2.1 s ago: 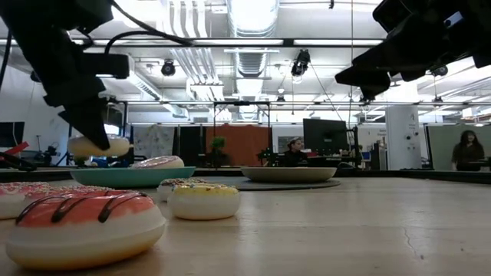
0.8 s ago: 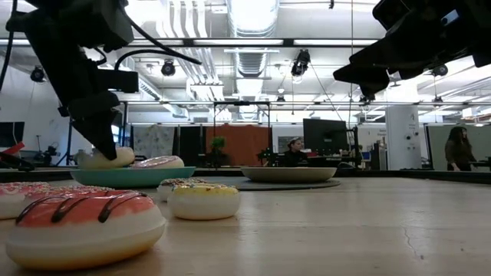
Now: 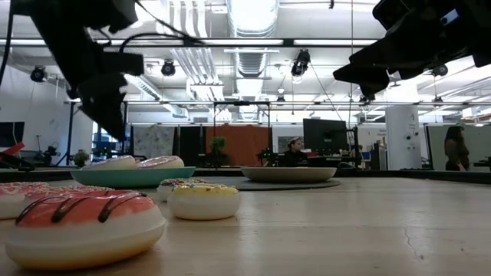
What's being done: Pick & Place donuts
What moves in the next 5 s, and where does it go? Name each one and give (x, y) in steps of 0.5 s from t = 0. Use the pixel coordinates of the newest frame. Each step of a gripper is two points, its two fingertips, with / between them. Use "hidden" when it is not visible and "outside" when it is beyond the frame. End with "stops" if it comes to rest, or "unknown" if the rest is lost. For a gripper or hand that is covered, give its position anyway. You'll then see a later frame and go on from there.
yellow sprinkled donut: (204, 202) (204, 202) (204, 202) (204, 202) (204, 202) (206, 197) (214, 173) (223, 150) (247, 127) (291, 123) (292, 140)
robot's left gripper: (117, 134)/(123, 137) (139, 72)/(142, 66) (121, 68)/(117, 58) (118, 73)/(114, 64) stops
robot's right gripper: (348, 63)/(334, 77) (346, 41)/(328, 59) (271, 35)/(248, 55) (212, 115)/(189, 128) (197, 151)/(170, 162) (202, 208)/(183, 203) (200, 208)/(185, 204) (208, 175)/(192, 176) (240, 107)/(231, 112) (287, 118)/(287, 121) (284, 138)/(288, 141)

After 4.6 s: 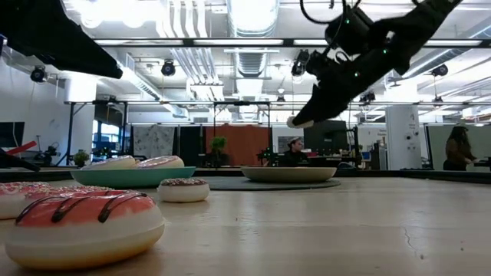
yellow sprinkled donut: (300, 122) (290, 144) (290, 159) (291, 162) hidden hidden hidden hidden hidden hidden hidden
robot's left gripper: (119, 71)/(115, 64) (120, 70)/(117, 63) (120, 71)/(116, 63) (121, 70)/(117, 62) (121, 69)/(118, 61) (120, 69)/(117, 61) (104, 86)/(92, 74) (87, 111)/(67, 98) (77, 157)/(46, 151) (70, 174)/(18, 170) (55, 194)/outside
robot's right gripper: (292, 124)/(294, 126) (280, 144)/(285, 146) (281, 164)/(288, 165) (282, 166)/(289, 167) (282, 166)/(289, 167) (278, 162)/(287, 164) (269, 120)/(275, 125) (273, 84)/(268, 92) (279, 76)/(271, 87) (281, 77)/(272, 89) (284, 77)/(274, 89)

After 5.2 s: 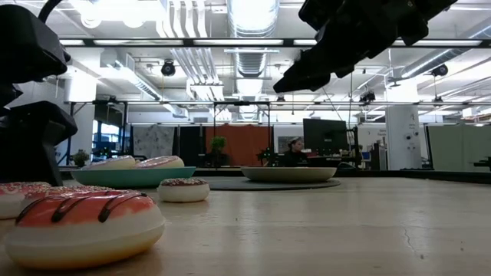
pink sprinkled donut: (12, 200) (12, 200) (15, 200) (19, 199) (25, 191) (50, 157) (132, 130) (213, 103) (245, 123) (265, 155) (262, 163)
robot's left gripper: (53, 205)/outside (54, 209)/outside (53, 208)/outside (53, 205)/outside (51, 203)/(7, 211) (83, 153)/(56, 149) (187, 107)/(189, 105) (226, 99)/(232, 95) (262, 122)/(270, 119) (265, 157)/(274, 155) (259, 162)/(268, 161)
robot's right gripper: (285, 78)/(275, 90) (287, 84)/(278, 94) (288, 86)/(279, 96) (287, 84)/(278, 94) (288, 86)/(279, 96) (288, 84)/(279, 94) (309, 65)/(296, 78) (344, 87)/(331, 98) (350, 90)/(336, 101) (359, 86)/(342, 98) (357, 86)/(341, 98)

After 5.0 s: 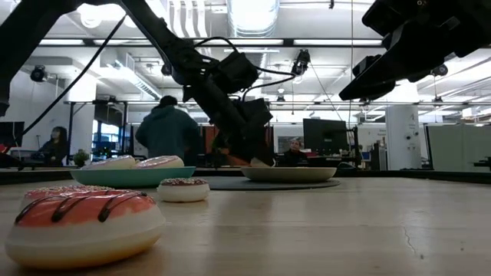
robot's left gripper: (259, 162)/(268, 161) (256, 163)/(266, 163) (252, 145)/(262, 143) (219, 87)/(223, 79) (176, 73)/(176, 59) (165, 65)/(160, 48) (151, 44)/(145, 29) (151, 40)/(145, 24) stops
robot's right gripper: (357, 86)/(341, 98) (357, 86)/(341, 98) (355, 82)/(339, 95) (329, 51)/(311, 68) (245, 49)/(236, 61) (191, 98)/(185, 110) (169, 157)/(171, 159) (168, 171)/(172, 172) (173, 180)/(179, 180) (173, 182)/(181, 183) (174, 182)/(181, 183)

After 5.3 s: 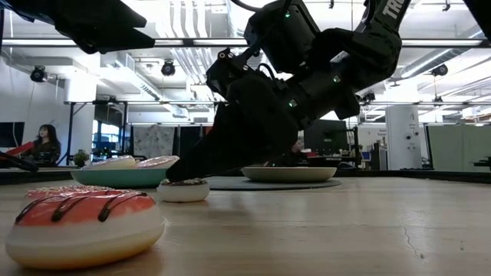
chocolate sprinkled donut: (183, 190) (183, 190) (183, 190) (183, 190) (184, 189) (193, 188) (207, 150) (252, 127) (279, 139) (291, 154) (290, 164)
robot's right gripper: (168, 176)/(177, 179) (174, 186)/(182, 186) (175, 187)/(183, 186) (158, 200)/(170, 195) (163, 203)/(171, 199) (168, 197)/(174, 194) (184, 155)/(187, 156) (232, 125)/(232, 127) (278, 136)/(282, 138) (273, 160)/(277, 161) (275, 164)/(280, 165)

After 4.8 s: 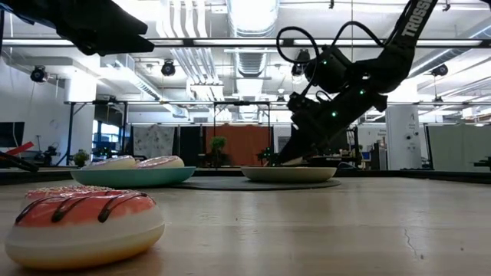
chocolate sprinkled donut: (290, 159) (290, 170) hidden hidden hidden hidden hidden hidden hidden hidden hidden
pink sprinkled donut: (71, 207) (71, 207) (71, 207) (71, 207) (71, 207) (71, 207) (71, 207) (75, 205) (108, 188) (170, 151) (232, 113)
robot's left gripper: (150, 44)/(146, 30) (150, 44)/(146, 29) (140, 62)/(128, 39) (135, 96)/(105, 70) (135, 154)/(98, 147) (127, 185)/(85, 189) (119, 208)/(70, 218) (115, 212)/(76, 221) (117, 201)/(85, 207) (202, 111)/(199, 106) (244, 110)/(249, 106)
robot's right gripper: (274, 163)/(279, 164) (274, 164)/(281, 165) (270, 128)/(273, 133) (284, 90)/(273, 102) (293, 84)/(279, 99) (299, 86)/(283, 101) (300, 86)/(284, 101) (300, 85)/(284, 101) (300, 86)/(284, 101) (327, 71)/(305, 90) (360, 57)/(337, 75)

